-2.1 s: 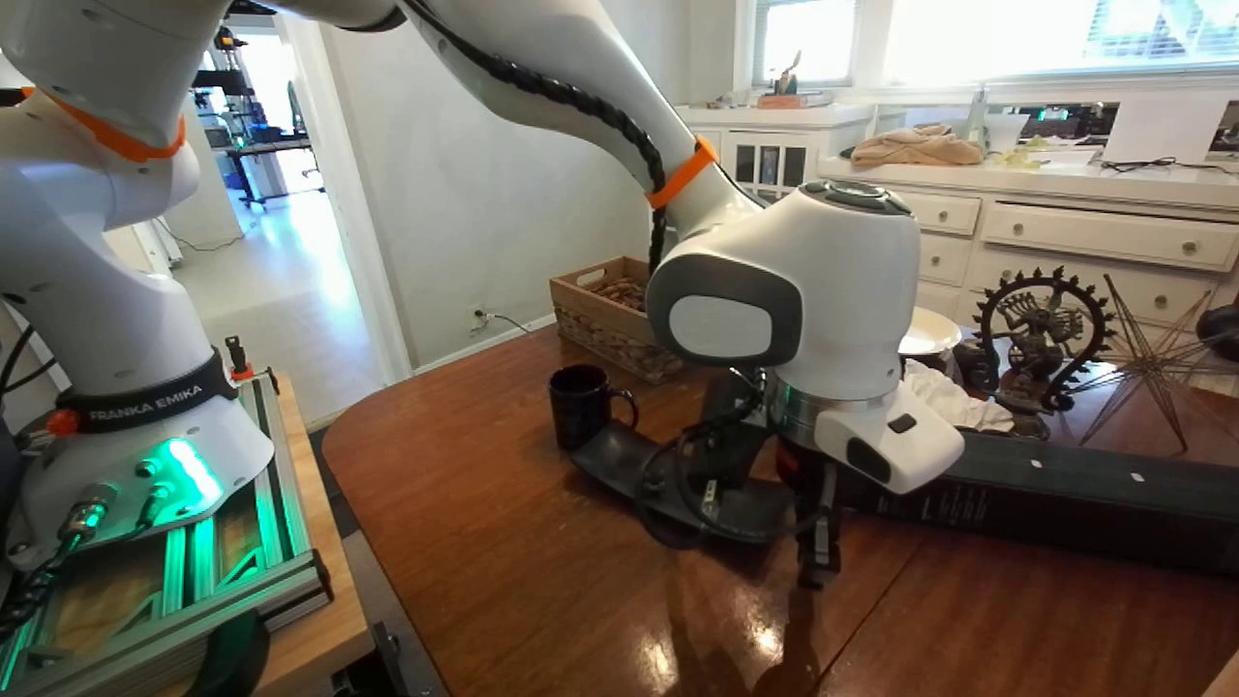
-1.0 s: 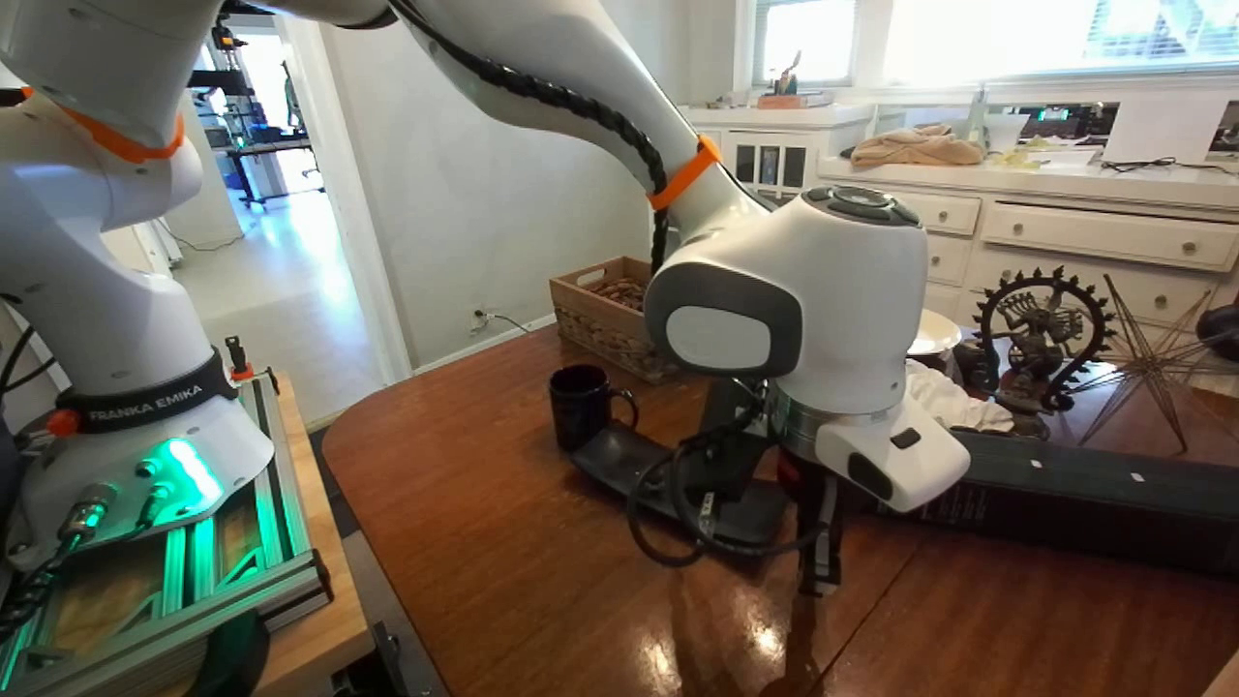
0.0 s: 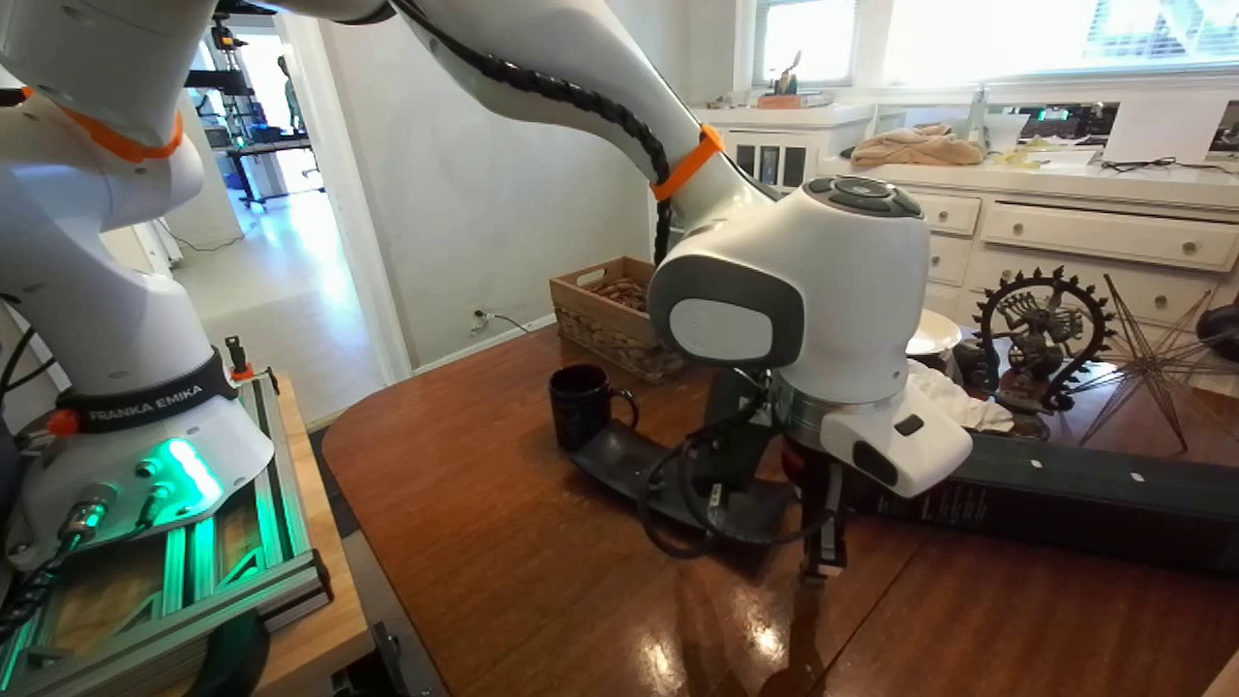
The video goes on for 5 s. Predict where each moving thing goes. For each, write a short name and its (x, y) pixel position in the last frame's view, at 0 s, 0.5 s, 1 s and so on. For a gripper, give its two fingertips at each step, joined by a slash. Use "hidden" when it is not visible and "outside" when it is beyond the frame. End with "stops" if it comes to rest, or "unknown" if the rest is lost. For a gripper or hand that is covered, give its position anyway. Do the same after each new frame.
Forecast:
small wooden block: (819, 571) (819, 567) (819, 567) (819, 568) (819, 569) (818, 571) (812, 579) (806, 587) (799, 606) (798, 604) hidden
gripper: (814, 576)/(813, 555) (813, 572)/(812, 552) (813, 573)/(812, 552) (811, 574)/(810, 554) (811, 575)/(809, 554) (811, 575)/(809, 554) (811, 575)/(809, 555) (813, 591)/(810, 549) (815, 604)/(810, 525) (813, 631)/(811, 546) (781, 639)/(783, 582)

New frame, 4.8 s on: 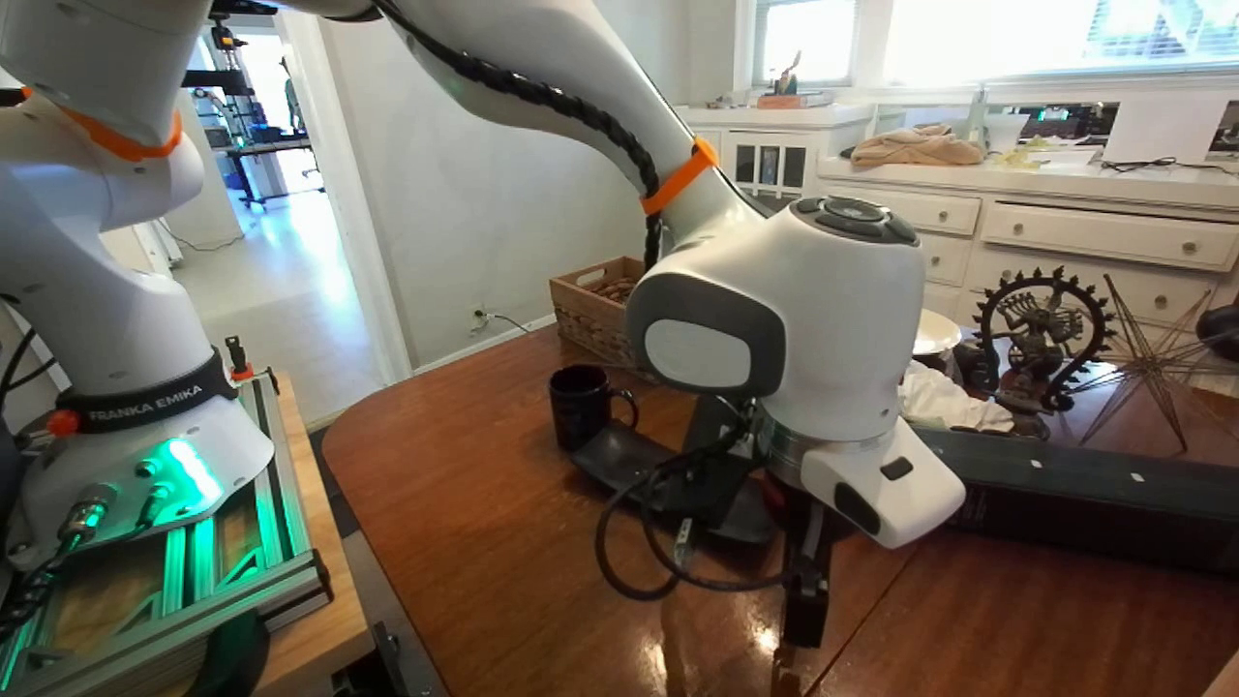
small wooden block: hidden (800, 606) (800, 606) (800, 605) (800, 598) (800, 592) (800, 589) (799, 586) (799, 583) (798, 579) (798, 560)
gripper: (797, 642)/(798, 566) (770, 627)/(772, 600) (772, 641)/(775, 577) (781, 641)/(781, 572) (793, 612)/(792, 571) (805, 616)/(799, 543) (813, 598)/(811, 570) (814, 587)/(814, 583) (815, 594)/(809, 544) (814, 580)/(807, 536) (813, 560)/(813, 558)

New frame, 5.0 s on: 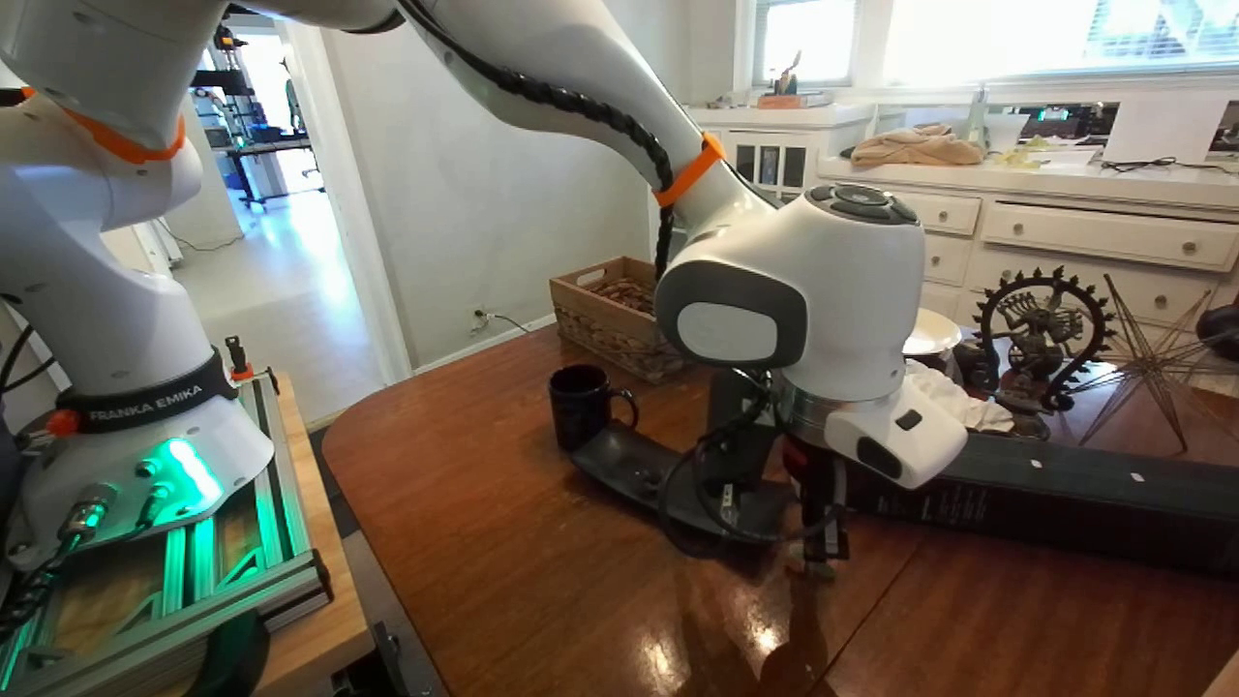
small wooden block: (798, 560) (798, 560) (798, 562) (799, 565) (804, 567) (812, 564) (820, 561) (830, 550) (838, 538) stops
gripper: (813, 560)/(813, 558) (817, 581)/(811, 541) (819, 592)/(811, 533) (812, 599)/(805, 542) (803, 599)/(797, 549) (800, 586)/(797, 564) (806, 581)/(804, 562) (829, 563)/(826, 543) stops

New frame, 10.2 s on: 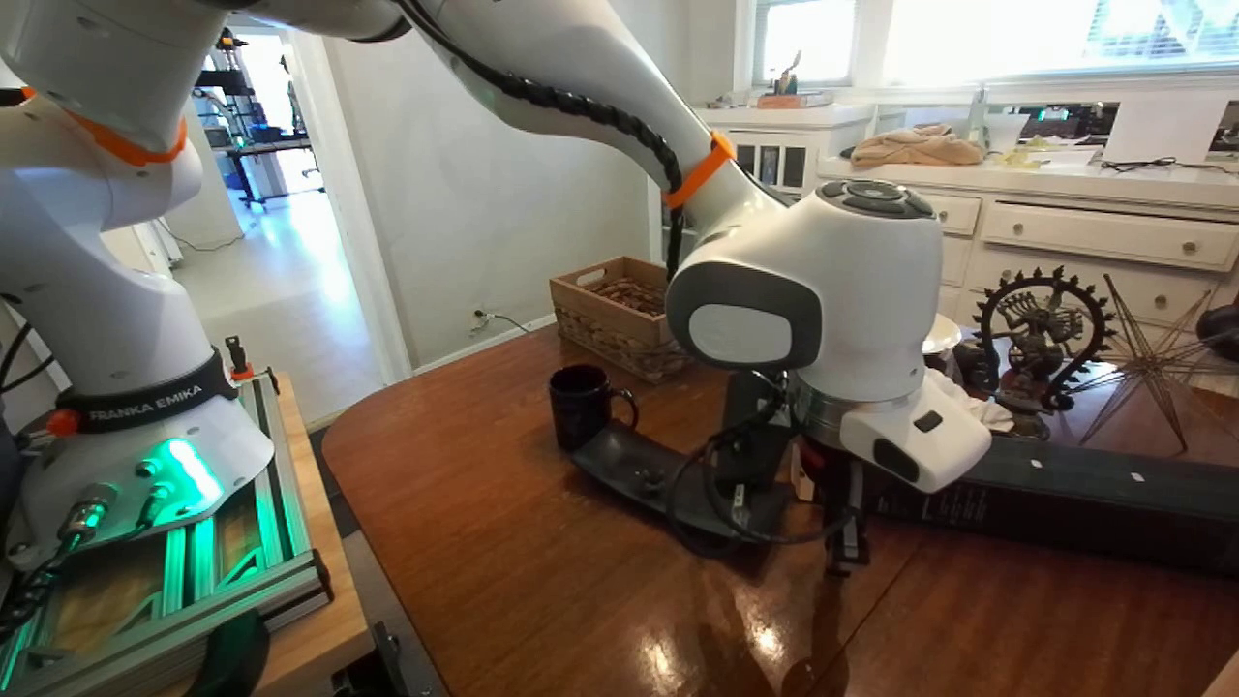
gripper: (836, 574)/(834, 555) (836, 577)/(834, 557) (843, 570)/(840, 551) (847, 558)/(844, 539) (845, 554)/(842, 535) (843, 557)/(840, 538) (843, 558)/(840, 540) (843, 561)/(841, 542) (842, 562)/(839, 543) (842, 570)/(838, 544) (843, 581)/(836, 530)

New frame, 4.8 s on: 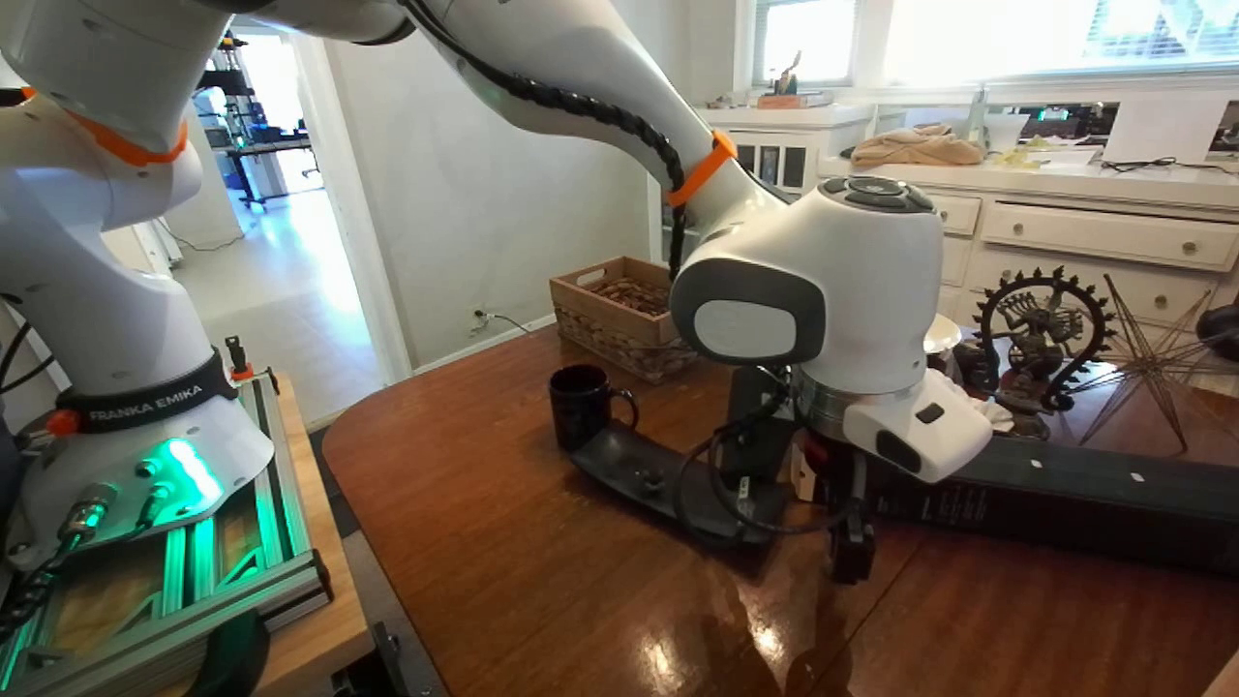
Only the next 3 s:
gripper: (843, 581)/(836, 529) (843, 581)/(837, 529) (853, 573)/(843, 498) (793, 527)/(787, 455) (755, 485)/(747, 414) (730, 460)/(712, 388) (722, 453)/(691, 382)

